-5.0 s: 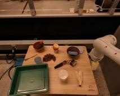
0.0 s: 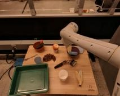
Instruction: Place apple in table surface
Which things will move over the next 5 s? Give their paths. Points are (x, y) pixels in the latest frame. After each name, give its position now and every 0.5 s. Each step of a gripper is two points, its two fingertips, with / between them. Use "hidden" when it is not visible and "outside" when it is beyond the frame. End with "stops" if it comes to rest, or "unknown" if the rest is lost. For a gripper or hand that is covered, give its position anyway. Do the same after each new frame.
robot's right gripper: (68, 52)/(62, 41) (66, 51)/(59, 41) (64, 50)/(57, 40) (63, 49)/(55, 40) (62, 49)/(54, 40) (60, 48)/(53, 40) (59, 48)/(52, 40) (59, 49)/(52, 41) (59, 49)/(52, 41) (58, 50)/(52, 42) (58, 51)/(52, 43)

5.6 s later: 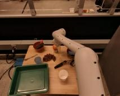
red-orange apple: (56, 47) (55, 47) (55, 47) (55, 46) (55, 46) (55, 46) (55, 46) (55, 45) (55, 45) (55, 45) (56, 44)
robot's right gripper: (58, 51)/(52, 44) (58, 51)/(52, 44) (56, 50)/(52, 45) (56, 50)/(52, 45) (56, 49)/(53, 46) (56, 49)/(53, 46) (56, 50)/(52, 45) (57, 50)/(52, 45) (56, 49)/(53, 46) (55, 46)/(54, 45) (56, 46)/(55, 44)

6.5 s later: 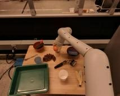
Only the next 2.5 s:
red-orange apple: (56, 48) (57, 50) (57, 52) (58, 53) (59, 54) (60, 55)
robot's right gripper: (55, 49)/(55, 48) (55, 49)/(54, 48) (56, 51)/(55, 50) (57, 54)/(56, 53) (58, 54)/(58, 54) (60, 55)/(60, 55)

